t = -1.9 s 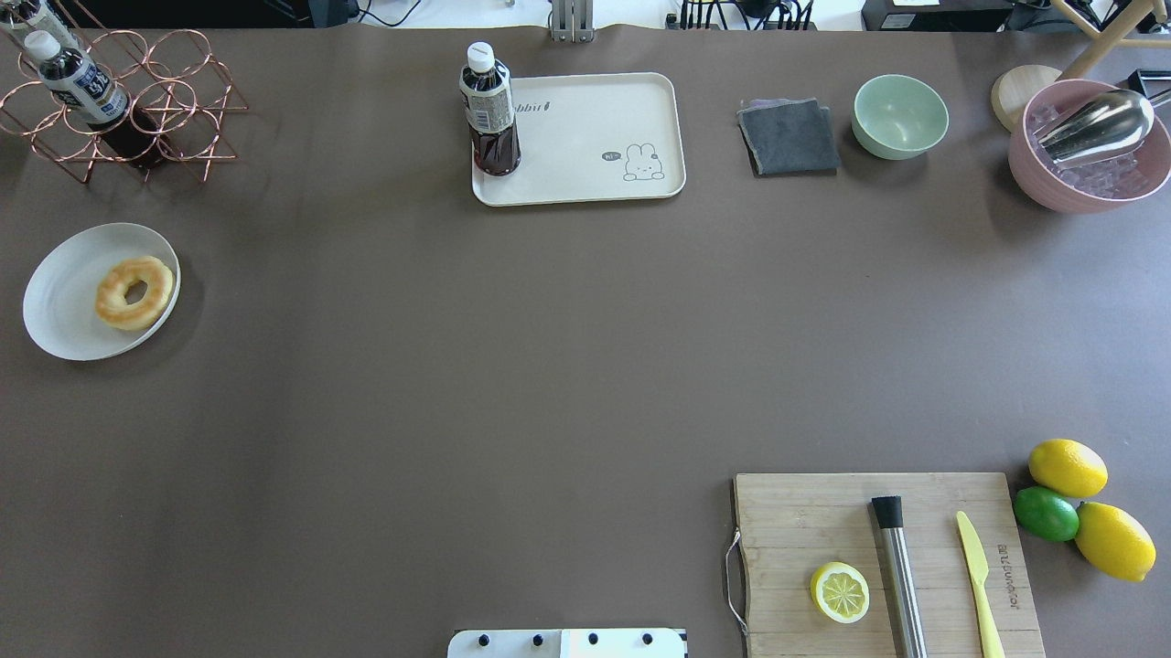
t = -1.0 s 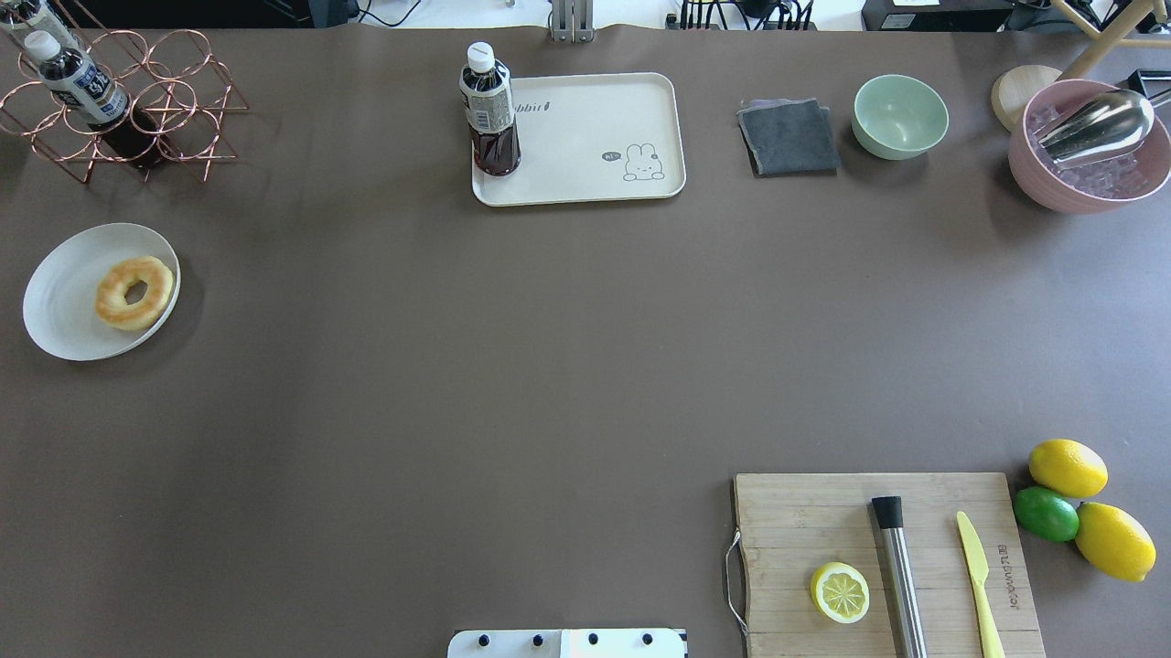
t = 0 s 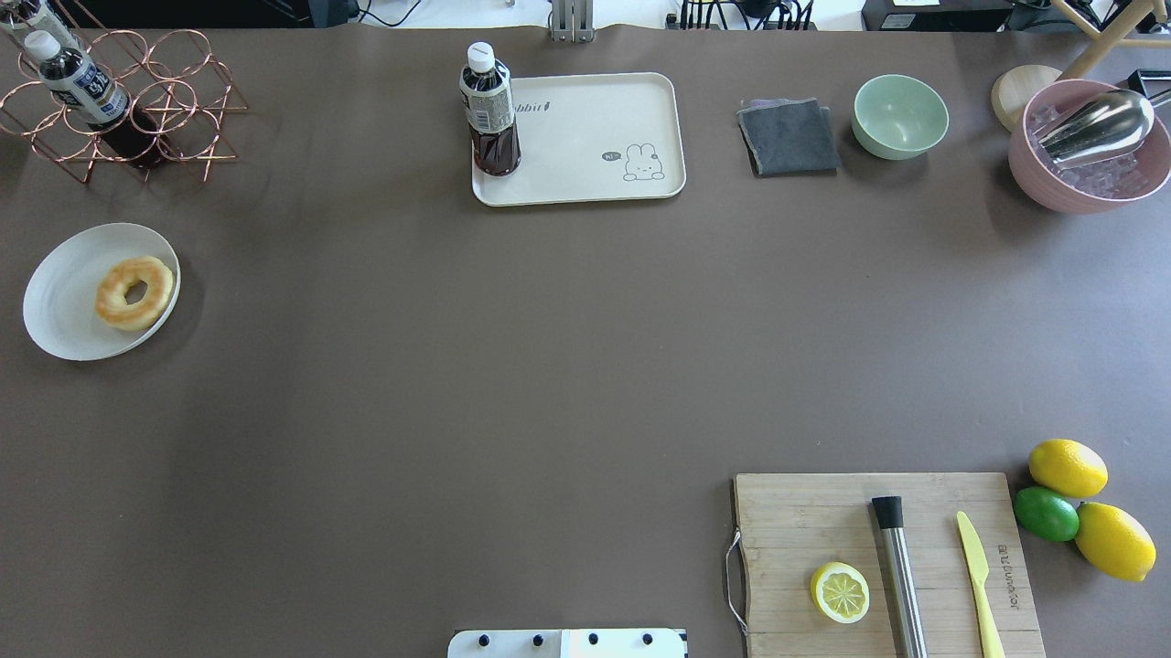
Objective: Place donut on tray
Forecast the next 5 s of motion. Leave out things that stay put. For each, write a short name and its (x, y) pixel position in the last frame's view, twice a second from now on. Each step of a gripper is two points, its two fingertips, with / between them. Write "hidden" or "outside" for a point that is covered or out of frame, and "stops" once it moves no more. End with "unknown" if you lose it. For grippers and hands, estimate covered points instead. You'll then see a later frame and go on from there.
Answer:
white plate: (102, 291) (102, 291) (102, 291) (102, 291) (102, 291) (102, 291) (102, 291) (126, 289) (161, 251) (227, 207) (346, 236)
golden donut: (134, 292) (134, 292) (134, 292) (134, 292) (134, 292) (134, 292) (134, 292) (160, 289) (194, 248) (260, 198) (375, 225)
robot's left gripper: outside outside/(6, 232) (39, 252)/(87, 269) (9, 248)/(57, 263) (1, 248)/(48, 262) (23, 253)/(62, 265) (34, 265)/(67, 275) (69, 268)/(71, 268) (95, 238)/(96, 238) (156, 206)/(157, 206) (266, 225)/(267, 225)

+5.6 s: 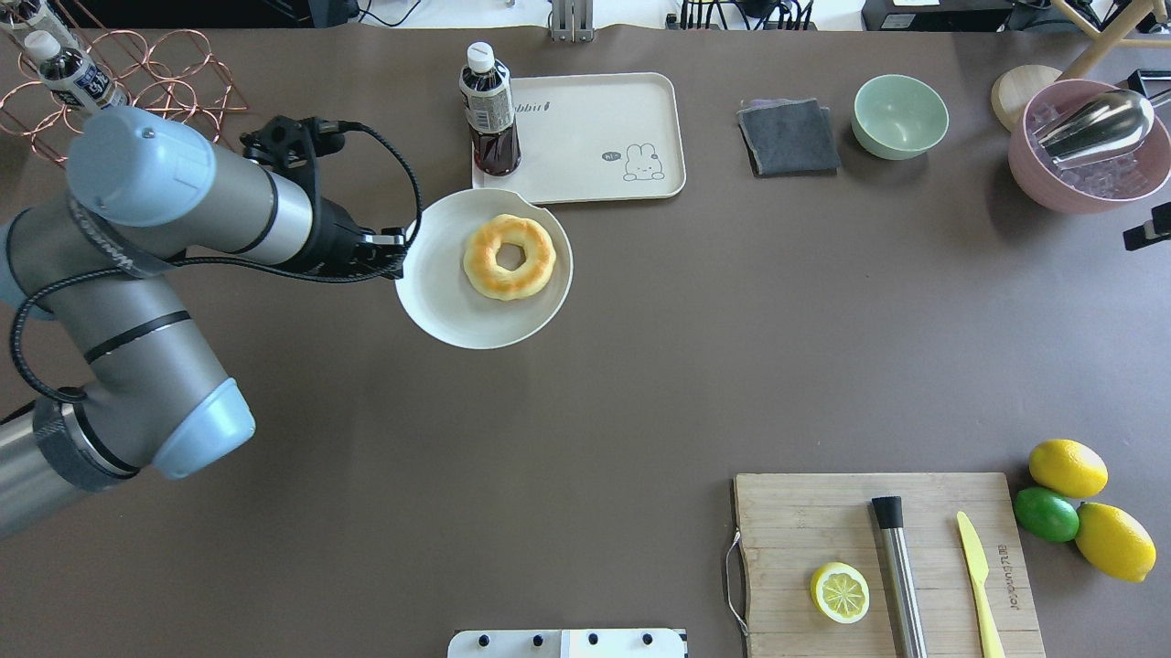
white plate: (483, 269) (589, 287) (635, 289) (641, 284) (641, 284) (640, 286) (640, 287) (639, 290) stops
golden donut: (509, 256) (610, 273) (655, 274) (661, 270) (661, 271) (661, 272) (661, 272) (659, 275) stops
robot's left gripper: (406, 274)/(407, 273) (518, 305)/(519, 305) (554, 299)/(555, 298) (559, 296)/(560, 296) (557, 297)/(558, 296) (556, 299)/(558, 299) (558, 300)/(559, 299) (556, 303)/(558, 302) (557, 304)/(558, 304) (557, 310)/(558, 310) (553, 313)/(554, 312)
robot's right gripper: (1137, 241)/outside (976, 241)/(1035, 264) (813, 273)/(868, 309) (732, 325)/(783, 363) (697, 340)/(733, 370) (694, 335)/(726, 364) (672, 323)/(701, 350) (676, 329)/(702, 352) (675, 329)/(702, 353) (685, 333)/(714, 359) (686, 340)/(704, 357)

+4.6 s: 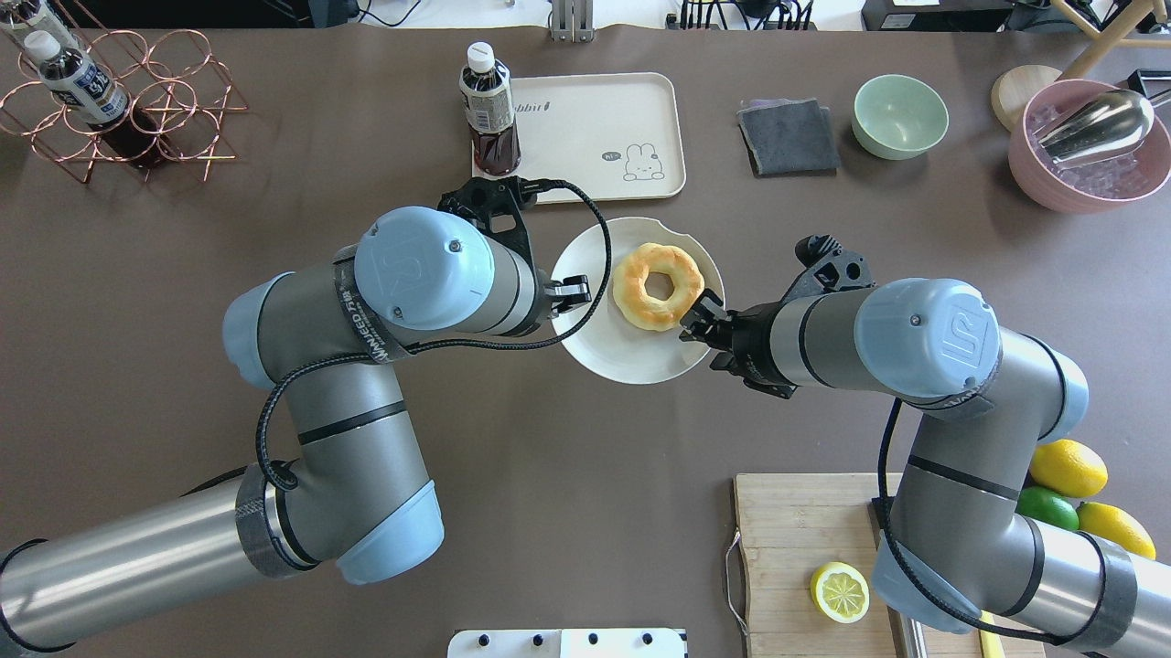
white plate: (639, 300) (636, 298) (633, 295) (634, 286) (643, 235) (625, 151) (609, 119) (608, 122) (612, 130) stops
golden donut: (657, 285) (654, 281) (650, 277) (649, 267) (659, 221) (645, 143) (630, 113) (628, 117) (632, 126) stops
robot's left gripper: (555, 312)/(556, 311) (552, 313)/(554, 312) (552, 314)/(554, 313) (477, 307)/(531, 302) (346, 271)/(419, 272) (249, 248)/(317, 259) (227, 256)/(291, 269) (224, 258)/(288, 271) (226, 258)/(290, 271) (191, 262)/(255, 273) (21, 233)/(80, 251)
robot's right gripper: (685, 335)/(714, 361) (689, 344)/(696, 352) (688, 346)/(691, 349) (688, 346)/(690, 348) (697, 312)/(699, 315) (658, 215)/(659, 218) (623, 168)/(624, 171) (626, 170)/(627, 177) (598, 166)/(618, 201) (619, 139)/(665, 191) (777, 172)/(836, 216)

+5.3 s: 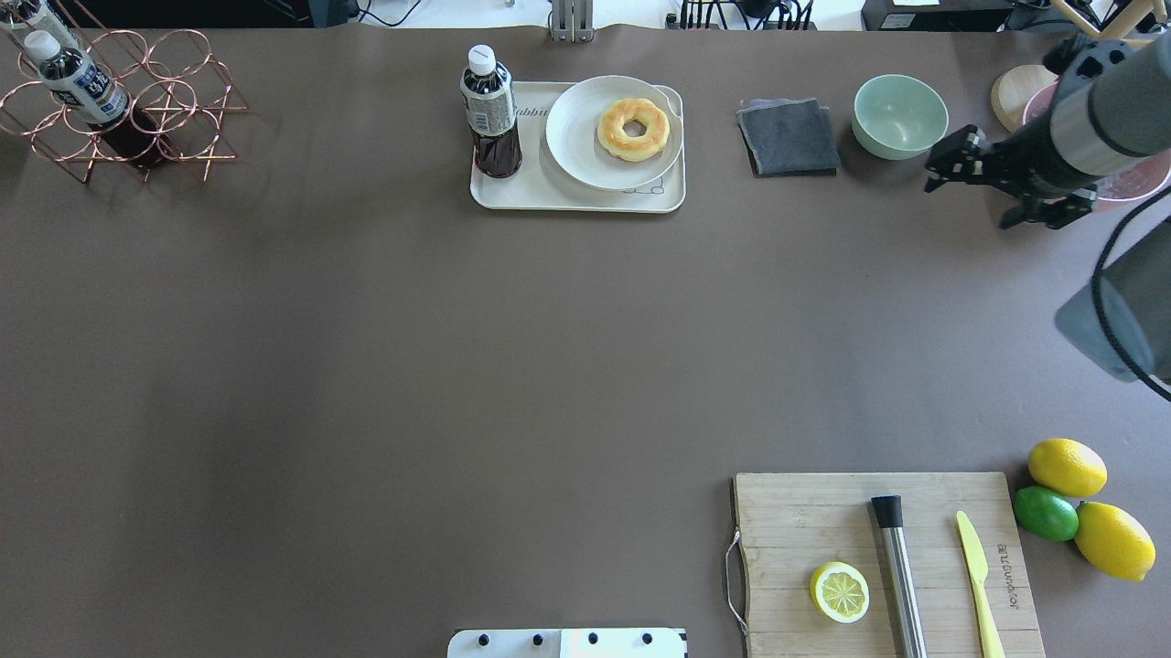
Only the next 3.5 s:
robot's right gripper: (914, 187)/(983, 220) (1159, 224)/outside outside outside outside outside outside outside

